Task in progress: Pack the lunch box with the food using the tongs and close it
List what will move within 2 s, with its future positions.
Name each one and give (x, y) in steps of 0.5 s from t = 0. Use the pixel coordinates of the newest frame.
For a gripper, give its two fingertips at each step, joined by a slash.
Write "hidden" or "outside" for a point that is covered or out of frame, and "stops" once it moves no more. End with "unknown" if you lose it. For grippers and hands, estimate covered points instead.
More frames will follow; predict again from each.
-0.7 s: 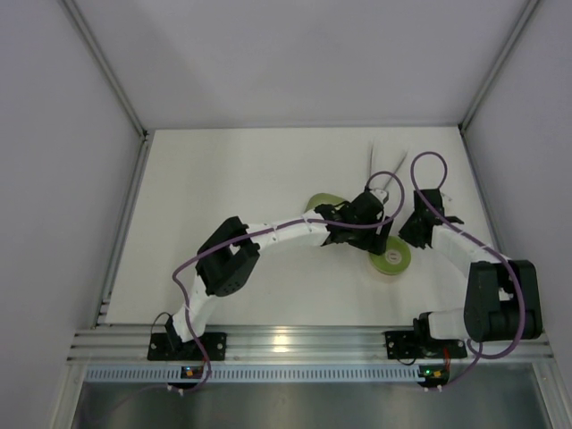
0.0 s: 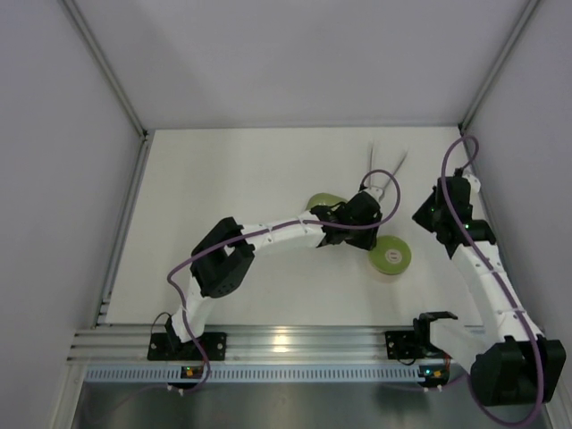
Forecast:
robot's left gripper: (363, 242)/(373, 245) (363, 241)/(373, 245) (363, 242)/(372, 245) (361, 240)/(372, 244) (337, 230)/(363, 241)
robot's right gripper: (418, 214)/(418, 214) (404, 246)/(405, 246) (387, 259)/(387, 259) (387, 250)/(387, 250) (394, 217)/(399, 220)

